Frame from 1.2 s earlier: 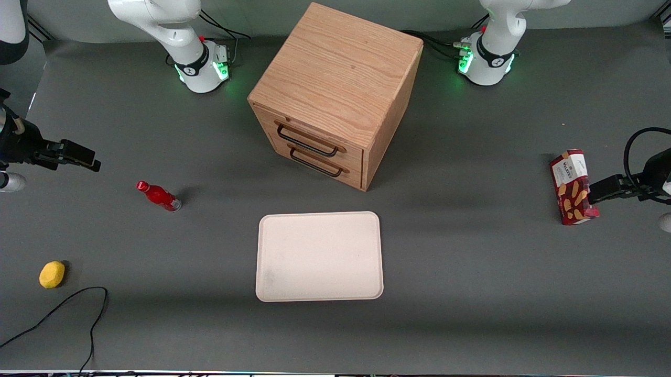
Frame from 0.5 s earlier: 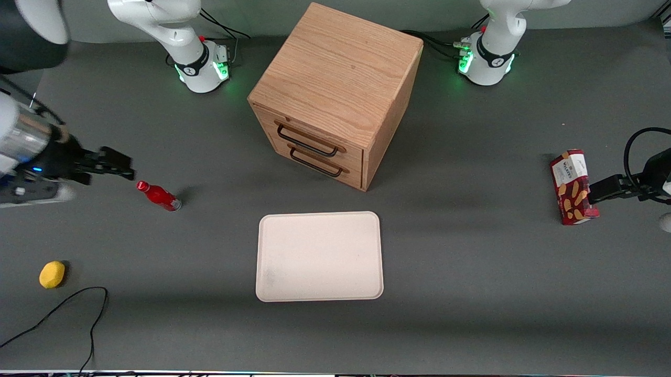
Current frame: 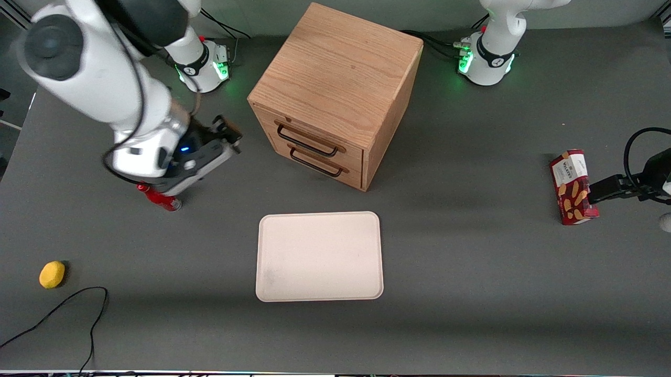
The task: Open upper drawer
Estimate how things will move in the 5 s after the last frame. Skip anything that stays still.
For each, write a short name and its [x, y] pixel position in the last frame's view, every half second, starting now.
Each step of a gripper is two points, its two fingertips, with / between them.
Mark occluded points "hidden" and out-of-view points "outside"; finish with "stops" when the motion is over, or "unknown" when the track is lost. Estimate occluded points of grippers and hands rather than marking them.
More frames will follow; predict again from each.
wooden upper drawer with black handle: [330, 103] [330, 103] [330, 103] [330, 103] [330, 103] [326, 111] [312, 135] [297, 161] [292, 169] stops
gripper: [200, 176]/[236, 152] [260, 172]/[278, 138] [285, 175]/[300, 144] [288, 171]/[303, 140] [292, 173]/[306, 143] [287, 183]/[302, 153] [267, 203]/[283, 174] [246, 234]/[266, 206] [234, 245]/[256, 218] [196, 242]/[224, 212] [93, 185]/[132, 174]

